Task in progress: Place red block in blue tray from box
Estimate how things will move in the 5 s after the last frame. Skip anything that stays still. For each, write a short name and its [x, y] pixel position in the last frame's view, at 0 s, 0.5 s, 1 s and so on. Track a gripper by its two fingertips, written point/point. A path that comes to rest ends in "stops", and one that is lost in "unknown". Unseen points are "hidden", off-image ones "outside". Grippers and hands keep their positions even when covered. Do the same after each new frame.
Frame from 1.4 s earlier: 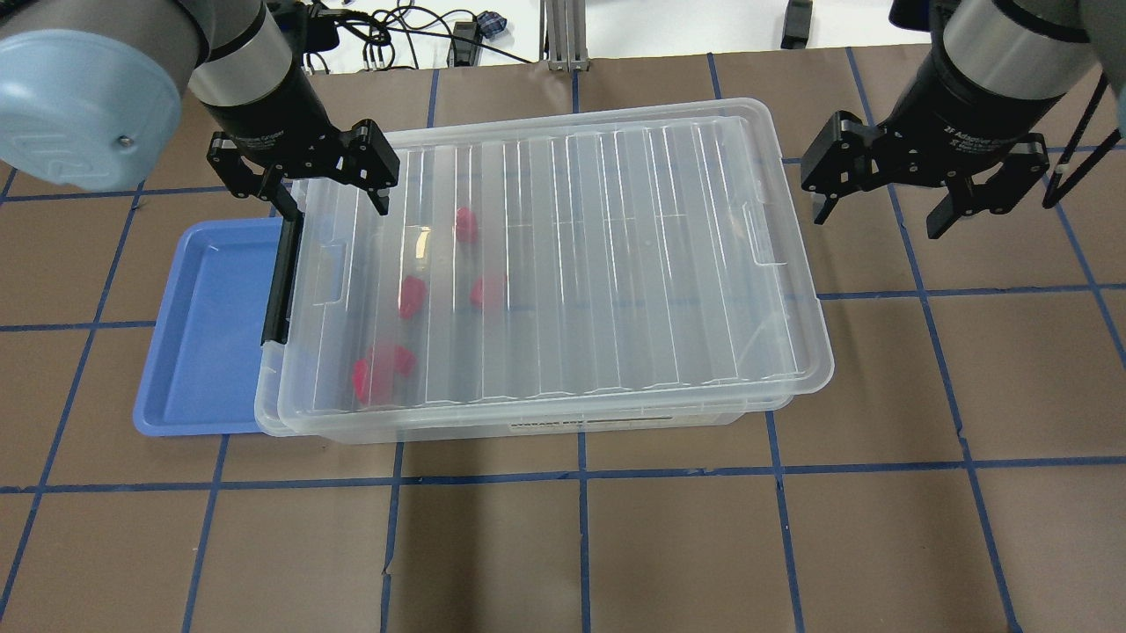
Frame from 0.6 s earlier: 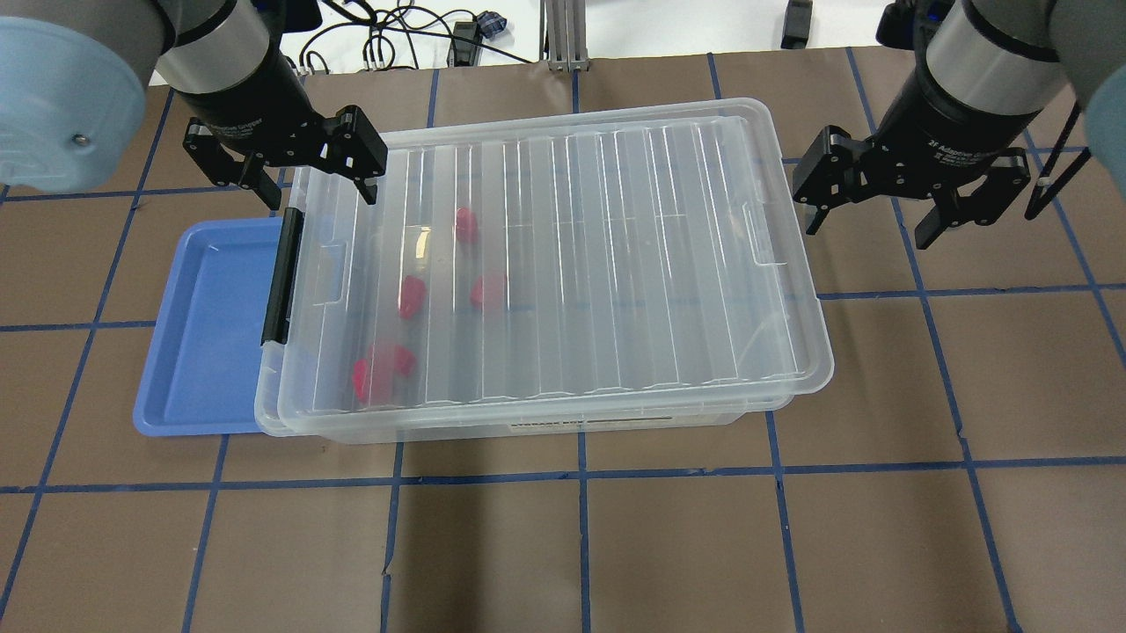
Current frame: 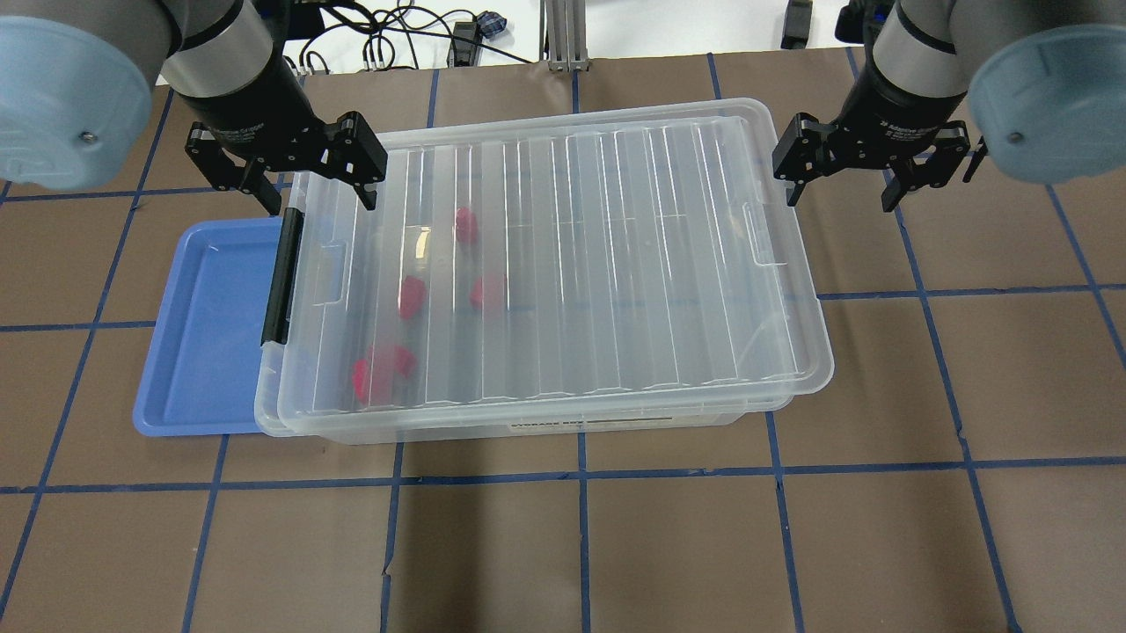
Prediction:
clear plastic box lid: [547, 262] [547, 262] [547, 262] [549, 262] [553, 262] [579, 260] [624, 255] [664, 252] [704, 250] [717, 248] [718, 248]
robot's left gripper: [281, 207]/[369, 202] [273, 213]/[362, 209] [275, 213]/[363, 210] [276, 213]/[364, 210] [274, 207]/[362, 203] [275, 194]/[364, 190] [269, 191]/[359, 188] [267, 190]/[358, 186] [272, 195]/[362, 194] [270, 196]/[361, 195] [270, 180]/[361, 179]
robot's right gripper: [794, 199]/[882, 205] [784, 208]/[864, 211] [784, 215]/[861, 220] [780, 221]/[855, 227] [783, 220]/[858, 224] [807, 213]/[881, 217] [851, 208]/[927, 209] [897, 205]/[974, 200] [937, 202]/[1015, 192] [952, 196]/[1031, 185] [952, 197]/[1030, 186]

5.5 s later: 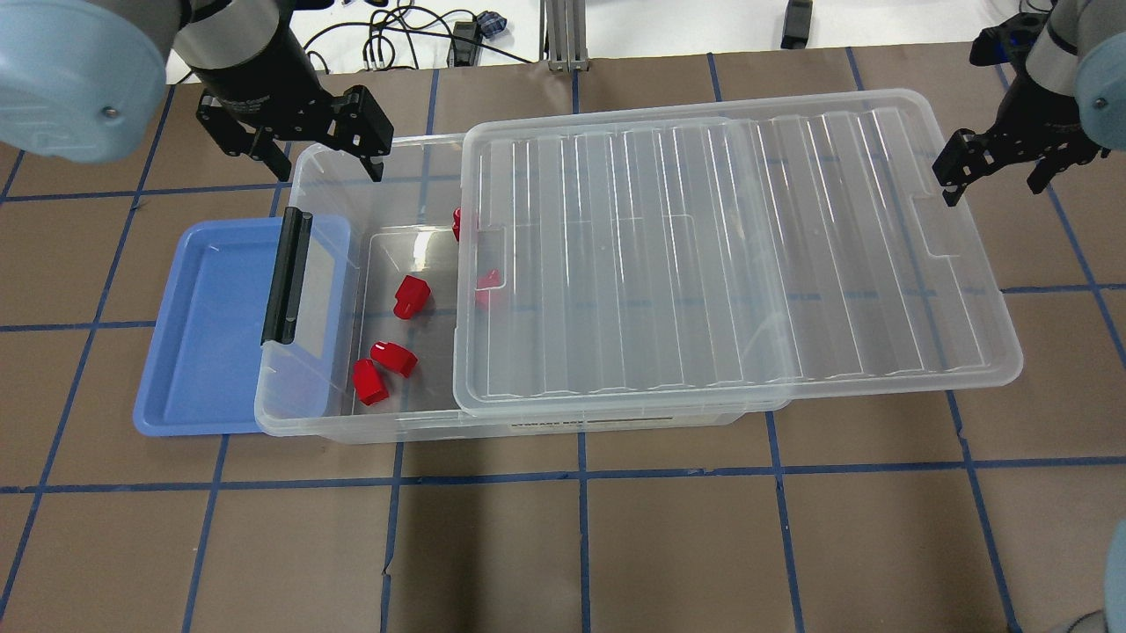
red block: [410, 297] [410, 297] [410, 297] [410, 297] [410, 297] [410, 297] [410, 300] [407, 291] [389, 262] [361, 242] [300, 263]
robot's left gripper: [291, 174]/[376, 174] [327, 210]/[399, 215] [351, 254]/[416, 258] [364, 275]/[426, 279] [373, 285]/[433, 290] [376, 292]/[433, 296] [381, 295]/[434, 299] [398, 290]/[419, 292] [386, 260]/[409, 261] [355, 232]/[381, 231] [254, 219]/[282, 216]
robot's right gripper: [952, 199]/[1031, 187] [954, 199]/[1033, 188] [957, 192]/[1039, 181] [962, 187]/[1053, 181] [946, 188]/[1045, 191] [902, 202]/[1002, 204] [898, 209]/[998, 212] stops

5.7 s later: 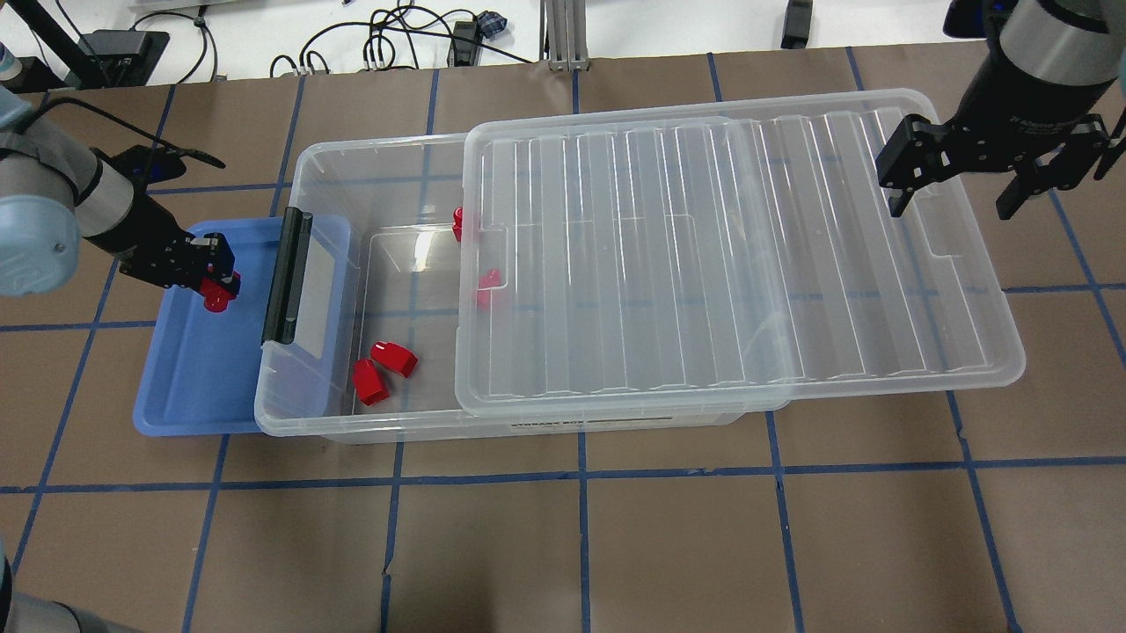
clear plastic box lid: [718, 248] [718, 248] [718, 248] [718, 248] [718, 248] [718, 248] [717, 248] [713, 248] [696, 251] [648, 255] [602, 258]
red block: [216, 292] [232, 324] [243, 339] stops
robot's left gripper: [213, 292]/[235, 288] [227, 325]/[247, 321] [182, 300]/[237, 291] [148, 230]/[219, 222] [227, 210]/[308, 202] [272, 233]/[356, 224] [265, 233]/[349, 227] stops
robot's right gripper: [897, 209]/[996, 212] [896, 208]/[995, 210] [901, 204]/[1000, 206] [960, 200]/[1057, 199] [1033, 197]/[1121, 189] [1031, 207]/[1110, 199] [1000, 217]/[1074, 210] [973, 222]/[1047, 216] [954, 220]/[1029, 217] [905, 214]/[982, 215] [855, 213]/[931, 216]

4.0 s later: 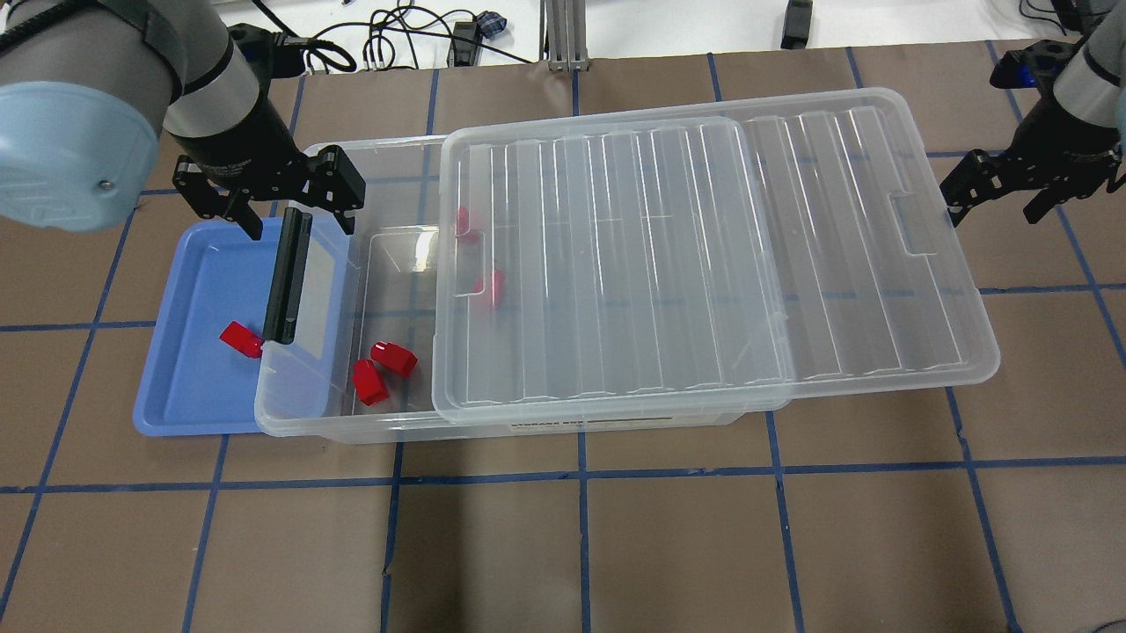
clear plastic box lid: [695, 251] [646, 255] [601, 258] [567, 261] [556, 262] [549, 262] stops
robot's left gripper: [262, 232]/[347, 226] [263, 232]/[347, 225] [259, 230]/[344, 223] [257, 229]/[342, 222] [254, 227]/[340, 220] [252, 225]/[338, 218] [251, 222]/[337, 216] [250, 222]/[337, 215] [243, 221]/[330, 216] stops
robot's right gripper: [952, 220]/[1027, 216] [903, 214]/[980, 215] [853, 213]/[929, 217] [821, 214]/[898, 220] [813, 214]/[889, 222] [802, 217]/[879, 224] [802, 213]/[879, 219] [825, 181]/[911, 188] [822, 179]/[921, 189] [802, 203]/[901, 212] [798, 213]/[895, 222]

